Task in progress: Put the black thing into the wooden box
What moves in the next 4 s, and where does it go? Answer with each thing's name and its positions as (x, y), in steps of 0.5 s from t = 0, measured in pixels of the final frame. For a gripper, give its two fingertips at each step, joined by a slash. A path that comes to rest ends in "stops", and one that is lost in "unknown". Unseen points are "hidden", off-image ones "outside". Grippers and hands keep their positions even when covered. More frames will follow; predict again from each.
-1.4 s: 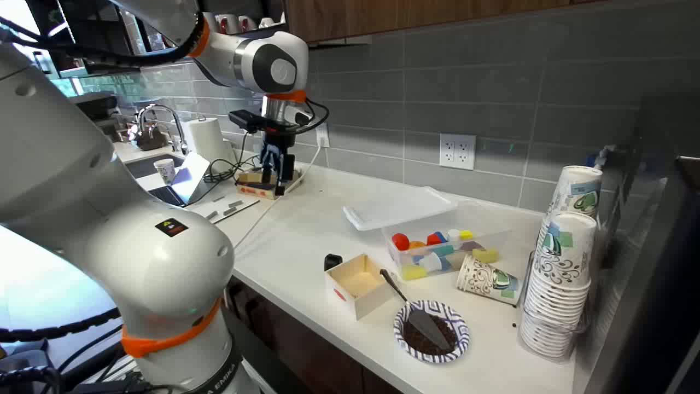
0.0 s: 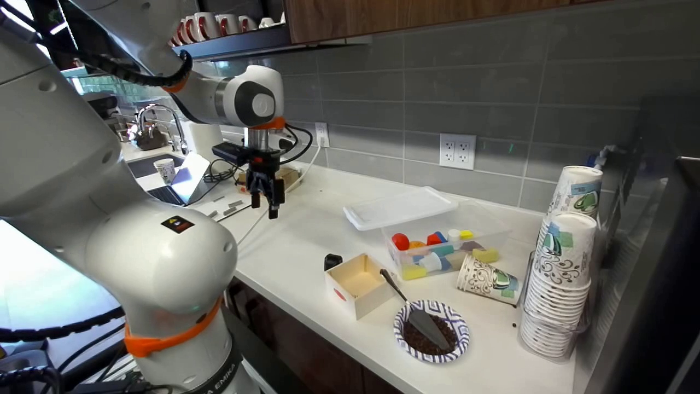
small black object: (332, 263) (332, 263) (332, 263) (332, 263) (332, 263) (332, 261) (332, 260) (339, 247) (346, 236)
gripper: (274, 218)/(258, 209) (289, 242)/(272, 233) (312, 258)/(296, 247) (325, 257)/(309, 247) (331, 262)/(317, 253) (333, 265)/(326, 260) (330, 263)/(329, 263) (336, 250)/(336, 250) (352, 241)/(352, 241)

